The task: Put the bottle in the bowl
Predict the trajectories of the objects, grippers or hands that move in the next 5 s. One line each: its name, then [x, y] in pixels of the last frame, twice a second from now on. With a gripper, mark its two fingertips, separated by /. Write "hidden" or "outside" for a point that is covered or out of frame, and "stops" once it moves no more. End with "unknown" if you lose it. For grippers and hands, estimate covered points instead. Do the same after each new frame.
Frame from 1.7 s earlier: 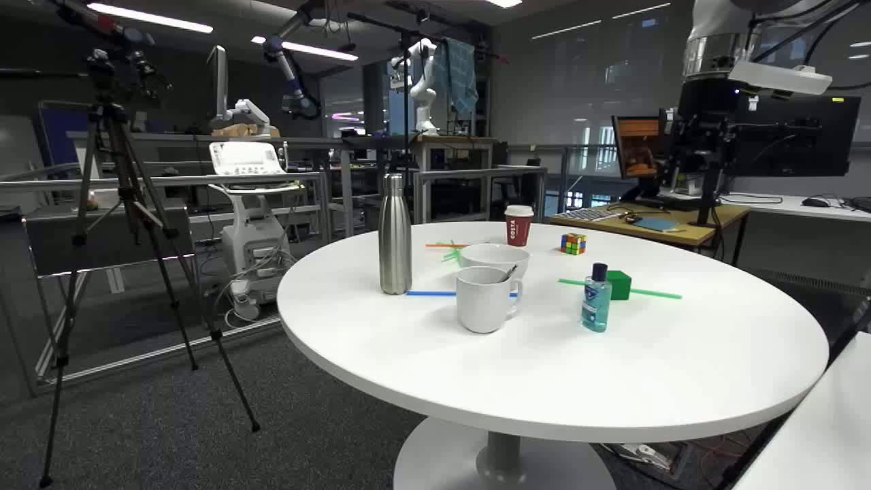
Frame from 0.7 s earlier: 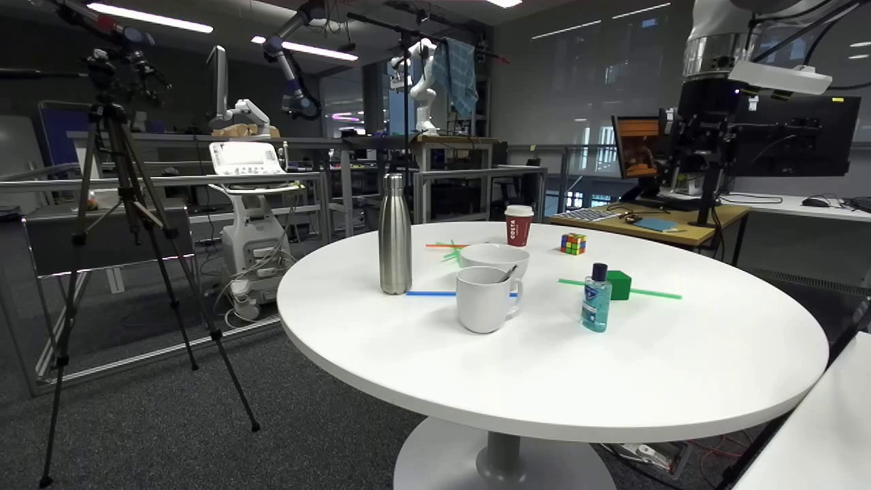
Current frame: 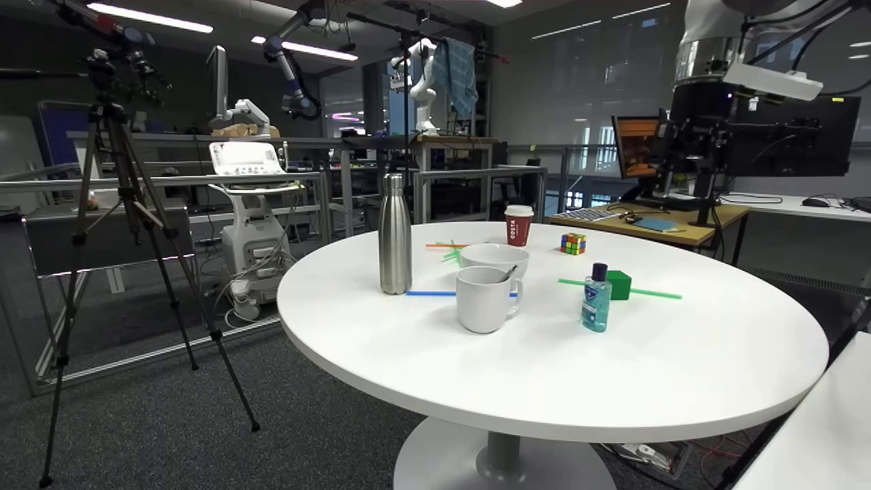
gripper: [697, 198]/[660, 197] [669, 210]/[636, 207] [652, 220]/[623, 218] [634, 234]/[606, 234] [621, 242]/[594, 243] [620, 252]/[594, 255] [622, 264]/[596, 269] [612, 271]/[588, 275] [607, 276]/[584, 280] [607, 280]/[585, 284] [607, 282]/[586, 286]

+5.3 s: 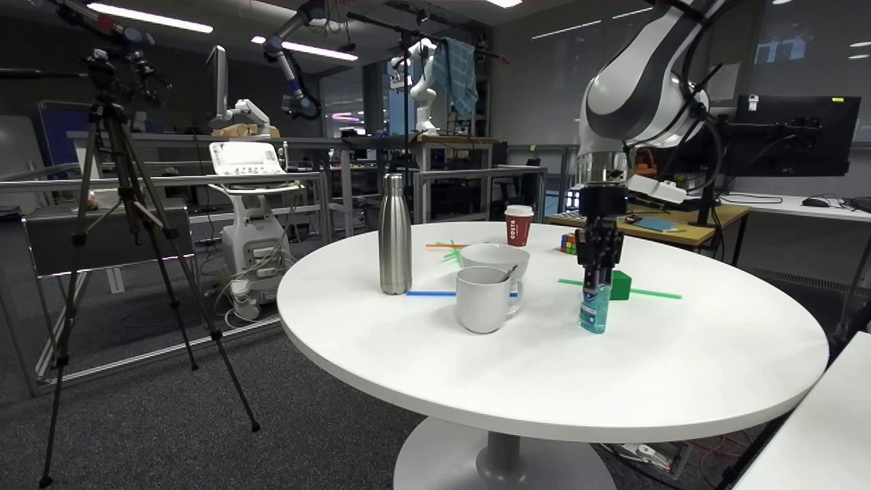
teal hand sanitizer bottle: [595, 301] [594, 301] [590, 295] [581, 284] [563, 266] [552, 254] [541, 244] [532, 237] [526, 233] [520, 229] [514, 224]
gripper: [603, 289]/[590, 292] [599, 291]/[591, 293] [596, 285]/[587, 287] [588, 278]/[580, 279] [568, 258]/[560, 259] [557, 249]/[549, 249] [545, 237]/[537, 238] [536, 232]/[528, 233] [528, 228]/[519, 229] [525, 227]/[516, 228] [519, 222]/[510, 223]

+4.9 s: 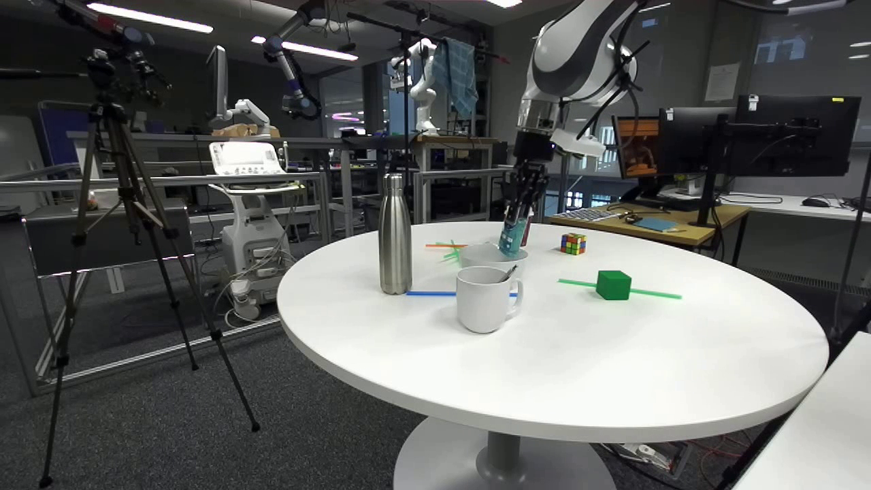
teal hand sanitizer bottle: [514, 225] [509, 222] [508, 225] [502, 233] [500, 239] [501, 241] [502, 247] [502, 251] [494, 256] stops
gripper: [520, 223]/[511, 224] [516, 218]/[507, 219] [515, 220]/[506, 221] [510, 228]/[500, 229] [507, 233]/[497, 234] [507, 234]/[498, 235] [508, 241]/[499, 242] [509, 244]/[500, 245] [516, 239]/[494, 242] [517, 236]/[493, 240] [513, 225]/[489, 227]

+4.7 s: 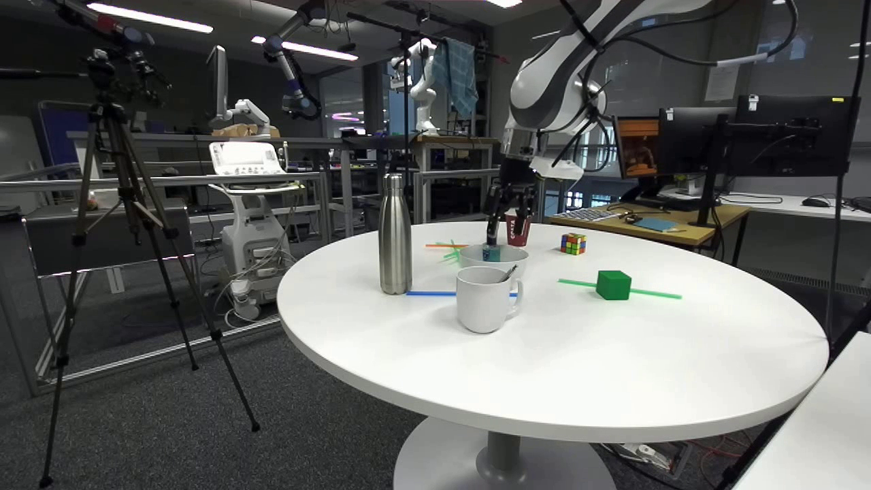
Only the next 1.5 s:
gripper: [516, 235]/[492, 238] [511, 216]/[487, 218] [506, 188]/[482, 189] [506, 177]/[483, 178]

